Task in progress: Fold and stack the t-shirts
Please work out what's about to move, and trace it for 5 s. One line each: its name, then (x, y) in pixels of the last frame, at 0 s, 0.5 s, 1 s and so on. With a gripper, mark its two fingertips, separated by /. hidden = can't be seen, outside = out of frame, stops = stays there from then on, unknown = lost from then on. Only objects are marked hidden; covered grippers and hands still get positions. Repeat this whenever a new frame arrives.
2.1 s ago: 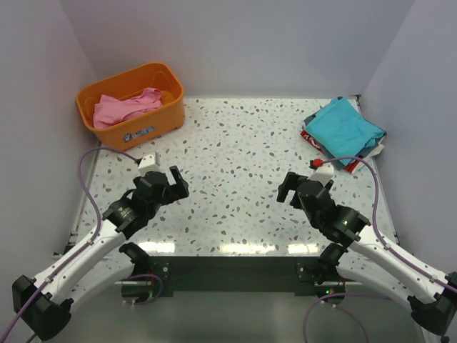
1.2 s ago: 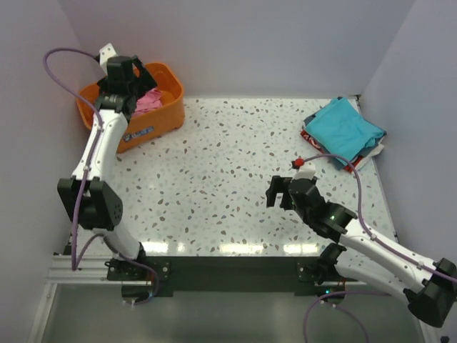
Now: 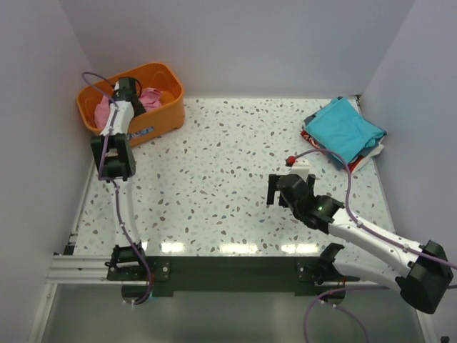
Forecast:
pink t-shirt: (127, 109) (131, 102) (141, 87) (171, 74) (211, 146) (221, 184) (221, 184) (224, 184) (241, 182) (250, 186) (246, 178)
robot's left gripper: (133, 122)/(142, 118) (135, 106)/(136, 106) (129, 58)/(129, 57) (171, 26)/(173, 26) (214, 114)/(236, 116) (168, 195)/(192, 190) (165, 211)/(189, 204) (153, 203)/(176, 191) (156, 201)/(178, 189) (191, 198)/(206, 194) (204, 204)/(204, 204)
robot's right gripper: (270, 192)/(295, 191) (270, 192)/(296, 192) (270, 192)/(296, 191) (271, 189)/(296, 190) (282, 192)/(308, 196) (277, 206)/(303, 208) (246, 231)/(269, 226) (256, 226)/(256, 226) (318, 198)/(318, 198) (310, 201)/(310, 201) (310, 198)/(310, 198)

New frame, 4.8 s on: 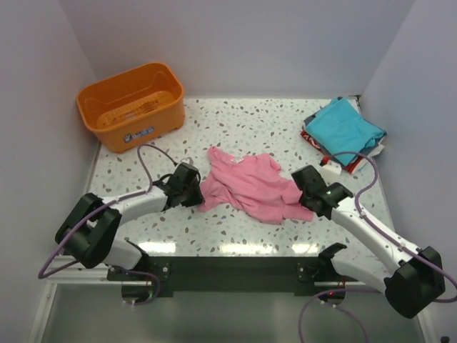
pink t-shirt: (250, 186) (239, 162) (260, 152) (247, 156) (239, 138) (249, 136) (253, 160) (247, 198) (239, 202) stops
robot's left gripper: (201, 202)/(204, 201) (180, 139)/(180, 139) (105, 102)/(105, 102) (125, 93)/(125, 93) (137, 54)/(137, 54) (95, 70)/(95, 70) (70, 101)/(70, 101) (144, 117)/(144, 117) (166, 142)/(166, 142) (166, 143)/(166, 143) (160, 149)/(160, 149)
robot's right gripper: (310, 200)/(310, 200) (333, 153)/(334, 153) (395, 120)/(396, 120) (381, 103)/(382, 103) (347, 27)/(348, 27) (438, 60)/(439, 60) outside (343, 94)/(344, 94) (304, 121)/(304, 121) (305, 124)/(305, 124) (317, 150)/(317, 150)

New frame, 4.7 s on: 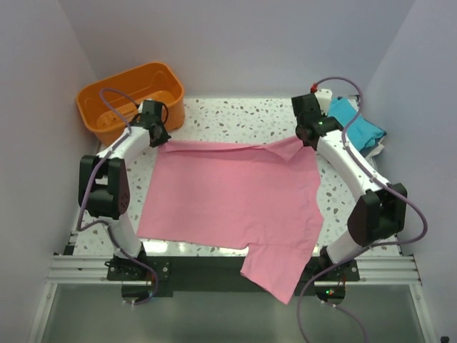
pink t-shirt: (239, 202) (239, 206) (239, 210) stops
robot's left gripper: (163, 141)/(163, 141) (159, 155)/(159, 155) (156, 162)/(156, 162) (138, 166)/(161, 158) (164, 164)/(186, 158) (156, 186)/(179, 178) (151, 195)/(174, 185) (148, 197)/(171, 187) (148, 197)/(171, 187) (148, 197)/(171, 187) (151, 190)/(174, 181)
robot's right gripper: (314, 133)/(314, 133) (317, 168)/(317, 168) (315, 190)/(315, 190) (298, 195)/(324, 203) (265, 199)/(291, 199) (269, 211)/(282, 210) (269, 209)/(276, 209) (274, 209)/(274, 209) (268, 212)/(268, 212) (259, 214)/(259, 214) (251, 205)/(277, 205)

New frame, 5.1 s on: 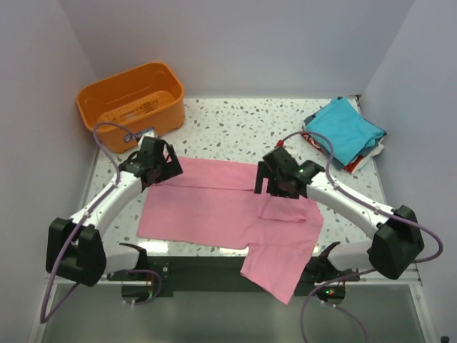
pink t-shirt: (239, 212) (239, 212) (236, 204) (236, 193) stops
robot's left gripper: (156, 179)/(179, 170) (168, 170)/(189, 163) (161, 164)/(182, 156) (160, 160)/(180, 152) (157, 164)/(178, 155) (141, 213)/(161, 197) (142, 231)/(157, 211) (141, 230)/(151, 216) (142, 226)/(147, 218) (145, 221)/(145, 221) (145, 221)/(145, 221)
robot's right gripper: (258, 191)/(283, 194) (279, 178)/(303, 182) (272, 164)/(294, 166) (269, 151)/(291, 151) (274, 152)/(296, 152) (264, 187)/(289, 185) (265, 191)/(291, 190) (267, 191)/(293, 190) (272, 193)/(298, 194) (269, 230)/(294, 225) (277, 264)/(300, 252)

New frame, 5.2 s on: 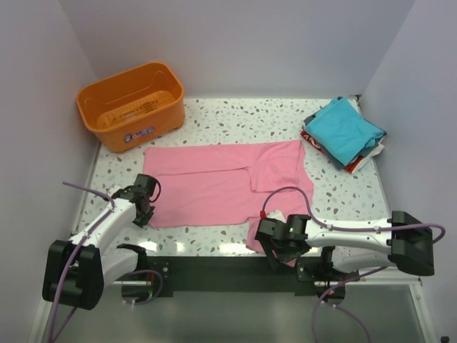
pink t-shirt: (236, 191) (236, 191) (235, 190) (233, 187) (231, 183) (228, 177) (227, 173) stops
robot's left gripper: (145, 221)/(145, 221) (145, 221)/(145, 221) (146, 221)/(146, 221) (150, 218)/(150, 218) (151, 204)/(151, 204) (145, 197)/(145, 197) (141, 192)/(141, 192) (141, 188)/(141, 188) (141, 188)/(146, 183) (130, 182)/(145, 163) (130, 187)/(148, 169)
robot's right gripper: (276, 265)/(295, 256) (282, 267)/(291, 262) (289, 258)/(289, 258) (283, 227)/(283, 227) (280, 191)/(280, 191) (281, 167)/(281, 167) (284, 153)/(285, 153) (286, 148)/(286, 148) (282, 144)/(282, 144) (269, 141)/(290, 141) (259, 159)/(281, 162)

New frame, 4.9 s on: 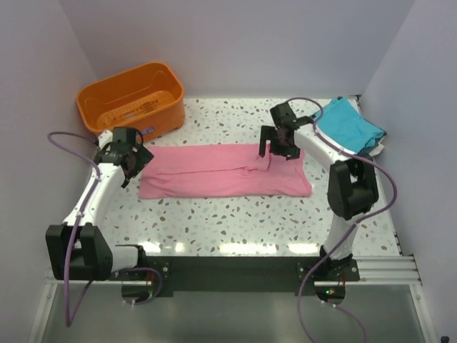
pink t-shirt: (226, 171) (226, 171) (226, 171) (226, 170) (226, 170) (225, 170) (224, 176) (228, 181) stops
robot's left gripper: (128, 179)/(146, 161) (129, 195)/(148, 177) (128, 195)/(147, 178) (129, 195)/(148, 178) (156, 176)/(177, 166) (162, 181)/(183, 172) (193, 205)/(211, 195) (241, 242)/(261, 232) (228, 236)/(252, 229) (205, 223)/(231, 218) (180, 251)/(202, 247)
robot's right gripper: (263, 156)/(286, 158) (249, 162)/(269, 167) (236, 153)/(254, 160) (229, 133)/(249, 139) (258, 168)/(281, 172) (257, 163)/(279, 164) (240, 140)/(261, 138) (224, 121)/(243, 123) (224, 119)/(243, 122) (241, 102)/(264, 104) (258, 229)/(282, 226)

